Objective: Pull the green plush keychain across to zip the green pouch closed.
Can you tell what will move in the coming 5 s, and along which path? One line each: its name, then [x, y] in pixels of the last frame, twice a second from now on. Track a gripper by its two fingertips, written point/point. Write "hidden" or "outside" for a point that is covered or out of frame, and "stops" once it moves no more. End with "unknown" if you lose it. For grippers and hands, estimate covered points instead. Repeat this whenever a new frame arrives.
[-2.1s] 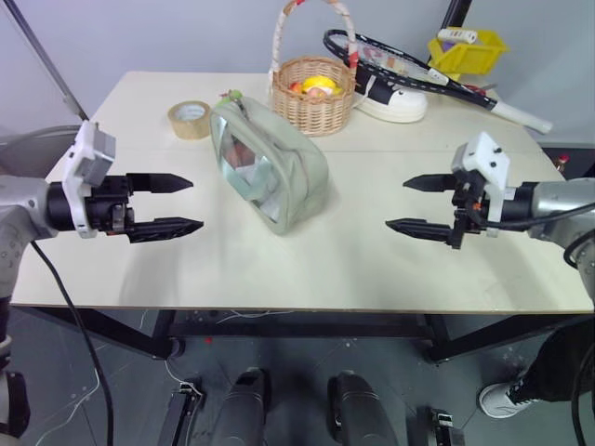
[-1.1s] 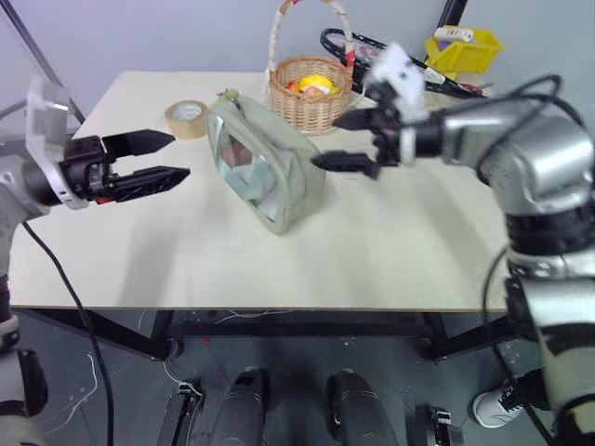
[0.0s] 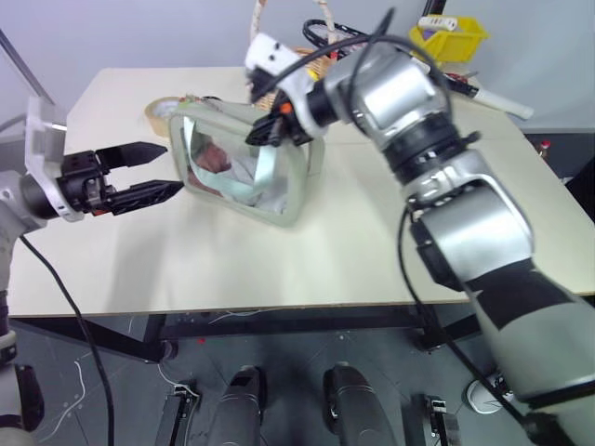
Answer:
green pouch with clear window: [247, 160] [273, 198] [278, 200] [286, 196] stops
green plush keychain: [188, 103] [182, 182] [187, 179] [203, 164] [206, 163] [209, 162] [211, 162] [211, 158] [223, 142] [282, 144] [281, 146]
left gripper: [168, 149]/[184, 184] [169, 148]/[186, 184] [175, 147]/[190, 184] [179, 150]/[193, 186] [177, 147]/[192, 180] [174, 145]/[191, 175] [181, 147]/[197, 168] [208, 157]/[212, 164] [221, 139]/[223, 144] [267, 132]/[274, 144] [223, 131]/[238, 163]
right gripper: [251, 129]/[244, 141] [303, 165]/[297, 181] [308, 170]/[301, 185] [315, 173]/[308, 188] [333, 174]/[325, 188] [350, 176]/[342, 189] [361, 177]/[353, 190] stops

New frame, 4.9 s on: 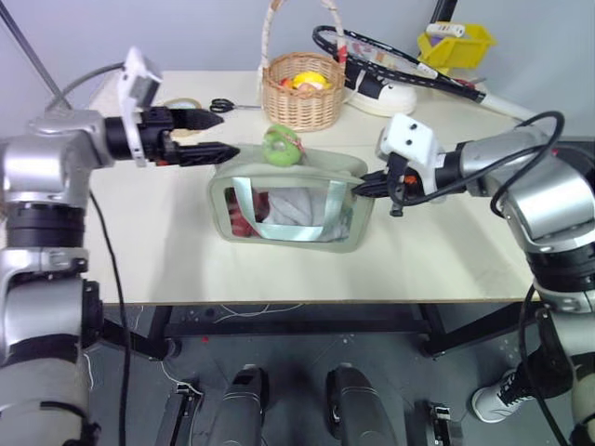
green plush keychain: [282, 146] [280, 146] [283, 149] [287, 149] [287, 152] [289, 149] [291, 147] [333, 144] [434, 151] [393, 216] [382, 224]
left gripper: [225, 120]/[241, 151] [214, 176]/[228, 212] [226, 190]/[230, 194] [231, 190]/[235, 195] [232, 191]/[236, 194] [232, 191]/[237, 195] [233, 192]/[237, 196] stops
right gripper: [359, 177]/[351, 190] [356, 177]/[348, 190] [358, 177]/[350, 194] [311, 121]/[298, 167] [287, 143]/[279, 166] [287, 145]/[281, 163] [288, 146]/[282, 159] [330, 144]/[323, 153] [429, 148]/[423, 154] [390, 215]/[388, 221] [394, 185]/[374, 210]

